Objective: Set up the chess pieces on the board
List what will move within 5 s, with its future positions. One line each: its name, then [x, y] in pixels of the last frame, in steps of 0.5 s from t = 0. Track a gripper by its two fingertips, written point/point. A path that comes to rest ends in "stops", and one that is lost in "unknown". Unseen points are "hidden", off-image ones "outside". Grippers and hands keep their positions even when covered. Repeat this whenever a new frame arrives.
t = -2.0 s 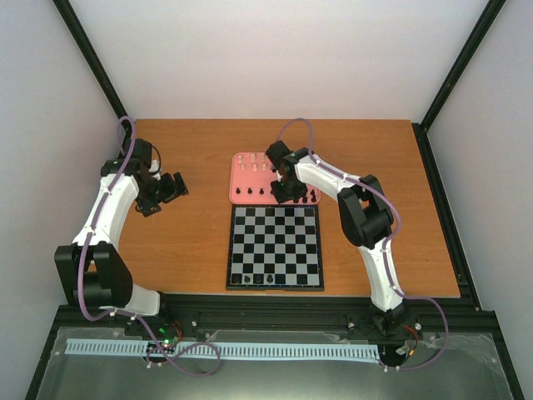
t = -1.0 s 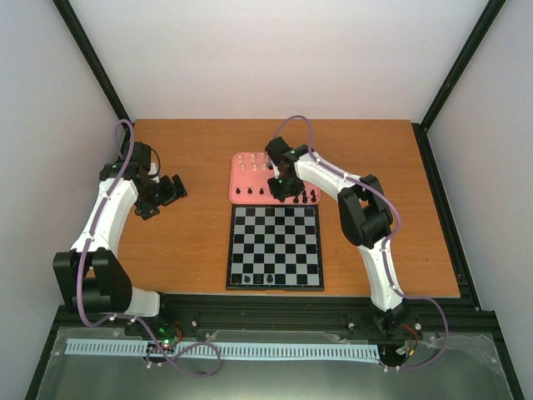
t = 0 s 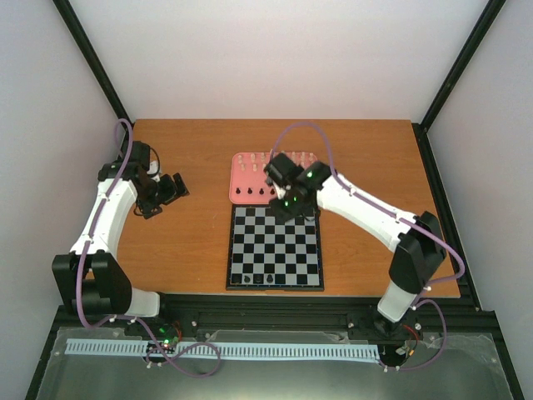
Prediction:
right gripper: [280, 221]/[286, 219] [282, 267]/[288, 266] [276, 276]/[282, 275] [276, 279]/[281, 278] [276, 281]/[282, 280] [276, 280]/[284, 279] [279, 242]/[287, 240] [285, 203]/[294, 201] [293, 192]/[301, 191] [293, 197]/[300, 195] [292, 199]/[298, 198]

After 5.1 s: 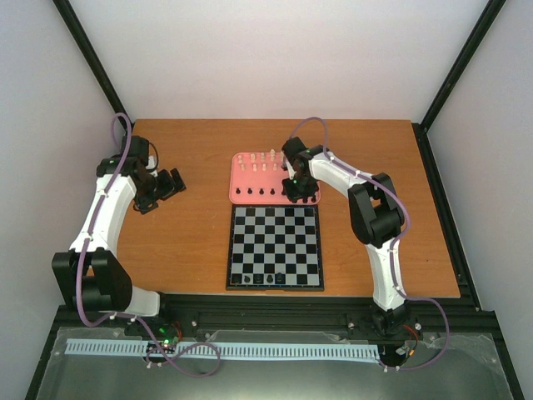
black chess bishop: [295, 199] hidden hidden hidden hidden hidden hidden hidden [291, 279] stops
right gripper: [291, 199]/[297, 198] [287, 198]/[293, 196] [291, 229]/[297, 228] [306, 272]/[312, 270] [295, 282]/[301, 280] [289, 285]/[295, 283] [288, 285]/[294, 283] [288, 284]/[295, 282] [286, 262]/[294, 260] [286, 205]/[294, 203] [295, 195]/[302, 193]

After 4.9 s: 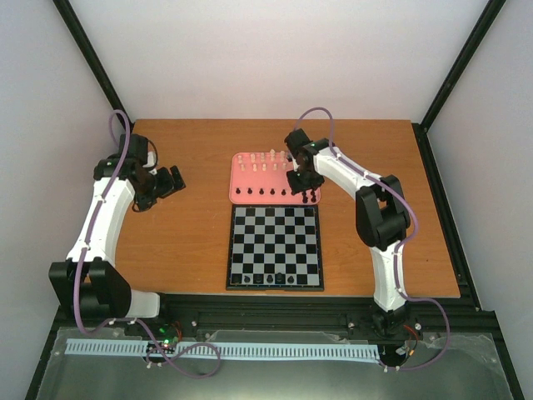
black chess knight: [305, 199] [305, 199] [305, 199] [304, 199] hidden hidden hidden hidden [301, 279] stops
right gripper: [294, 194]/[301, 193] [298, 199]/[306, 197] [300, 201]/[307, 199] [300, 202]/[306, 200] [295, 225]/[301, 224] [299, 270]/[305, 268] [298, 283]/[304, 282] [297, 283]/[304, 282] [294, 273]/[301, 272] [303, 220]/[311, 219] [308, 204]/[316, 203]

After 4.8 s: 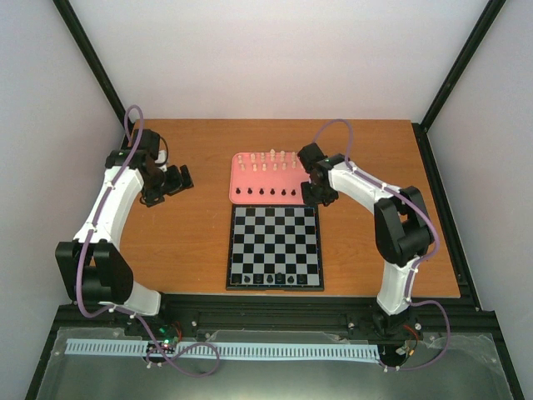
black chess rook: hidden hidden [314, 198] hidden hidden hidden hidden hidden [314, 280] stops
right gripper: [307, 205]/[316, 204] [308, 202]/[316, 201] [309, 199]/[316, 197] [309, 199]/[316, 197] [309, 199]/[315, 198] [310, 238]/[316, 237] [310, 276]/[316, 275] [310, 279]/[316, 278] [310, 281]/[316, 279] [310, 281]/[316, 279] [310, 271]/[317, 269]

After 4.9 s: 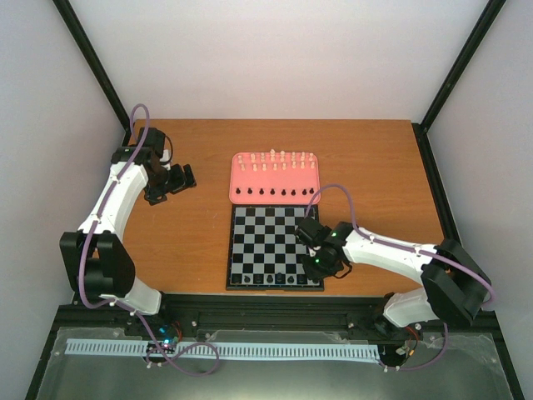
right gripper: [311, 280]/[318, 278] [307, 234]/[314, 233] [304, 193]/[311, 192] [307, 188]/[314, 187] [308, 191]/[314, 190] [309, 190]/[314, 189] [310, 210]/[316, 209] [312, 259]/[318, 258] [310, 269]/[316, 268] [310, 271]/[316, 270] [305, 251]/[312, 249]

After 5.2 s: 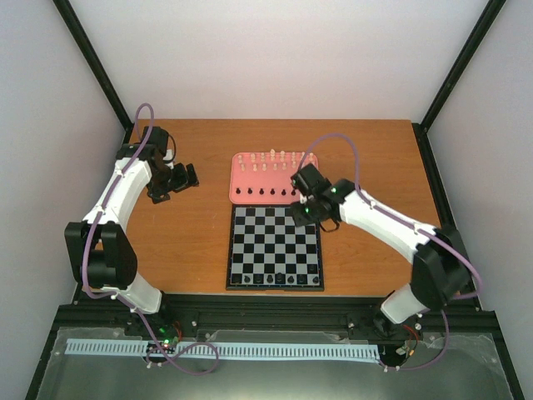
right gripper: [297, 226]/[305, 224] [300, 197]/[307, 196] [301, 192]/[308, 191] [301, 192]/[307, 191] [301, 192]/[307, 191] [302, 186]/[308, 186] [296, 231]/[302, 230] [297, 260]/[303, 260] [299, 269]/[305, 268] stops

